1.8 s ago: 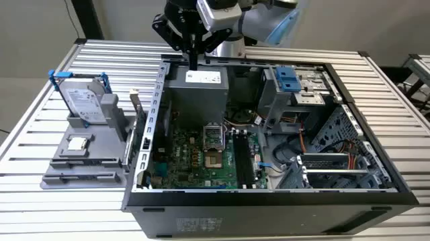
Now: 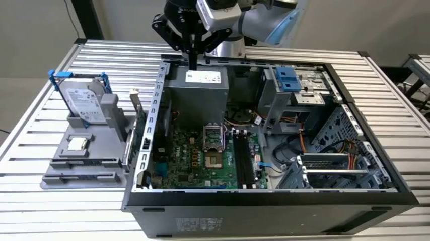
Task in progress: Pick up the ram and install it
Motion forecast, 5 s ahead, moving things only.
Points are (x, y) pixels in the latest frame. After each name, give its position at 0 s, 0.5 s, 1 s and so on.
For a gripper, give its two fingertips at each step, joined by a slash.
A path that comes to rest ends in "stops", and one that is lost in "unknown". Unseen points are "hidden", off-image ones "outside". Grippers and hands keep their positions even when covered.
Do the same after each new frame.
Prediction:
gripper: (193, 67)/(193, 67) (193, 67)/(193, 67) (193, 67)/(193, 67) (192, 67)/(192, 67) (191, 67)/(191, 67) (190, 67)/(190, 67) (188, 67)/(188, 67) (187, 67)/(187, 67) (186, 67)/(186, 67) stops

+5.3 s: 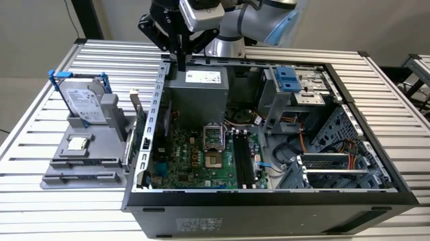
gripper: (183, 68)/(183, 68) (181, 68)/(181, 68) (180, 68)/(180, 68) (179, 68)/(179, 68) (177, 69)/(177, 69) (173, 69)/(173, 69) (171, 69)/(171, 69) (166, 70)/(166, 70) (161, 71)/(161, 71) (158, 71)/(158, 71) (155, 71)/(155, 71)

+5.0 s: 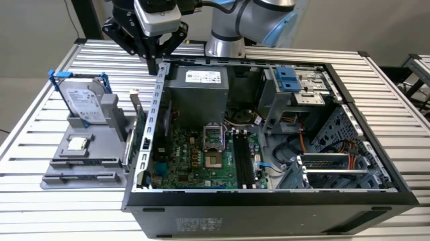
gripper: (155, 71)/(155, 71) (151, 71)/(151, 71) (148, 72)/(148, 72) (144, 72)/(144, 72) (140, 72)/(140, 72) (136, 73)/(136, 73) (132, 73)/(132, 73) (130, 73)/(130, 73) (127, 73)/(127, 73) (123, 74)/(123, 74) (120, 74)/(120, 74)

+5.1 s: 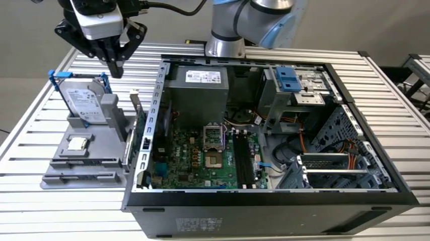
gripper: (119, 74)/(119, 74) (116, 74)/(116, 74) (113, 75)/(113, 75) (110, 75)/(110, 75) (106, 75)/(106, 75) (103, 76)/(103, 76) (100, 76)/(100, 76) (95, 76)/(95, 76) (89, 76)/(89, 76) (84, 76)/(84, 76) (79, 76)/(79, 76)

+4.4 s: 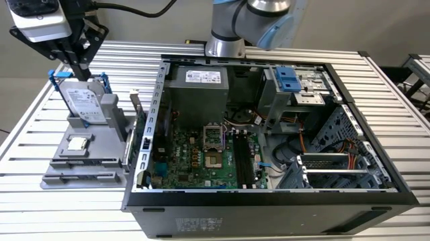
gripper: (85, 76)/(85, 76) (80, 76)/(80, 76) (74, 76)/(74, 76) (69, 76)/(69, 76) (66, 76)/(66, 76) (62, 76)/(62, 76) (57, 76)/(57, 76) (52, 76)/(52, 76) (51, 76)/(51, 76) (50, 78)/(50, 78) (47, 83)/(47, 83)

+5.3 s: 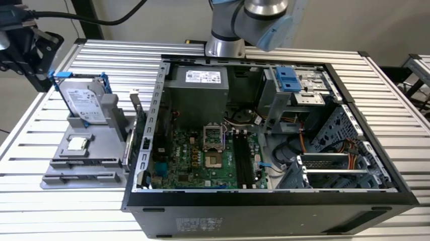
gripper: (45, 86)/(45, 86) (41, 92)/(41, 92) (37, 96)/(37, 96) (33, 99)/(33, 99) (30, 101)/(30, 101) (28, 104)/(28, 104) (26, 106)/(26, 106) stops

